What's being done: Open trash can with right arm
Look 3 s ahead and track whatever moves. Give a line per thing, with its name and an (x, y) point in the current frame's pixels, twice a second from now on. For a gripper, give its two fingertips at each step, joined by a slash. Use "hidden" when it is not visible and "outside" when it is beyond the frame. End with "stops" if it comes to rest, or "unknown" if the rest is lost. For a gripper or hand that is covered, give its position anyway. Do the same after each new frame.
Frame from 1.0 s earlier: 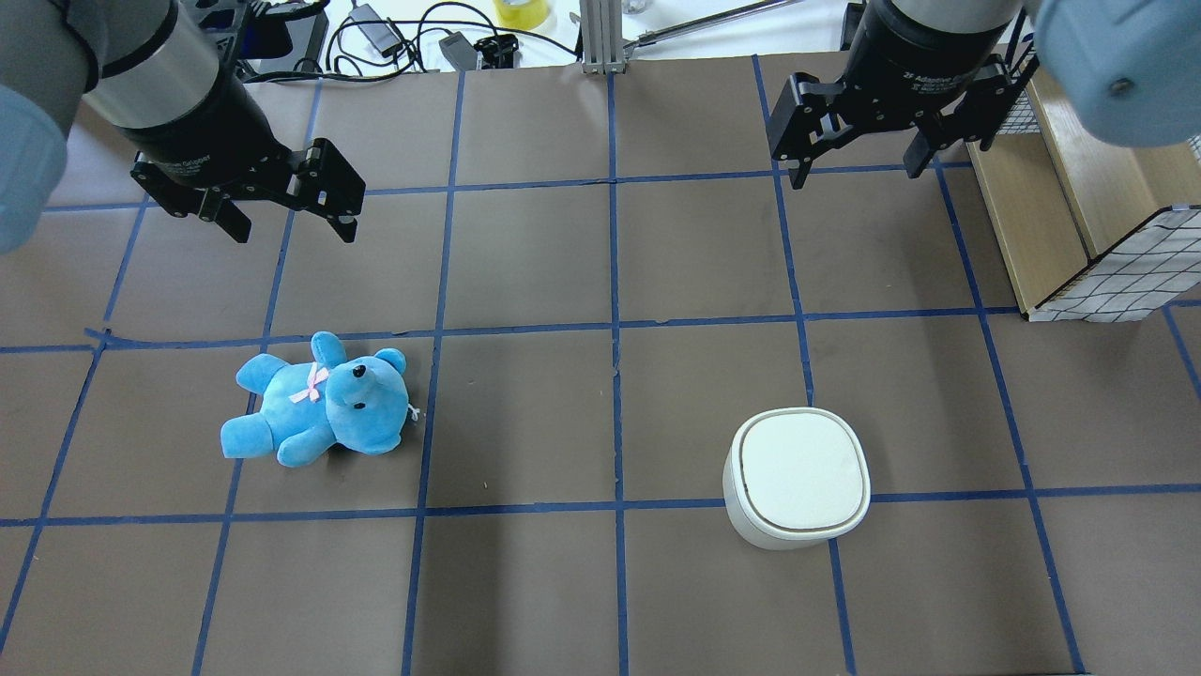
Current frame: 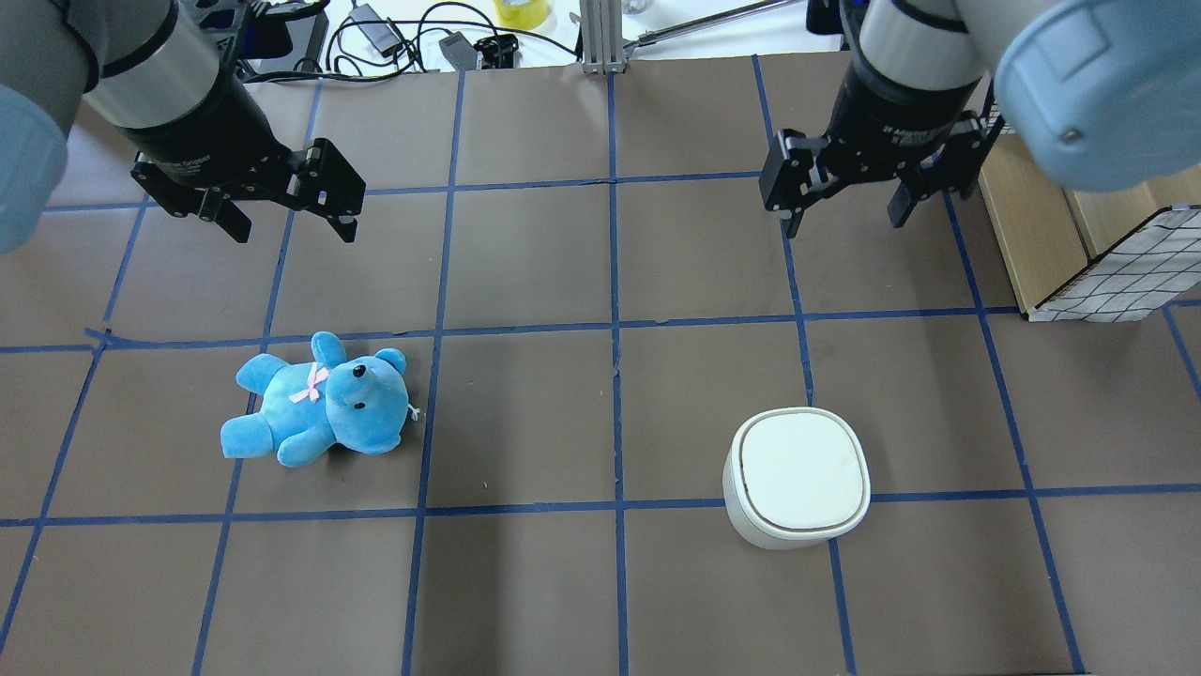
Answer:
robot's right gripper: (789, 243)/(887, 234) (779, 395)/(829, 389) (829, 461)/(829, 461) (829, 471)/(830, 471) (807, 408)/(861, 397) (805, 279)/(913, 263) (795, 202)/(906, 195)

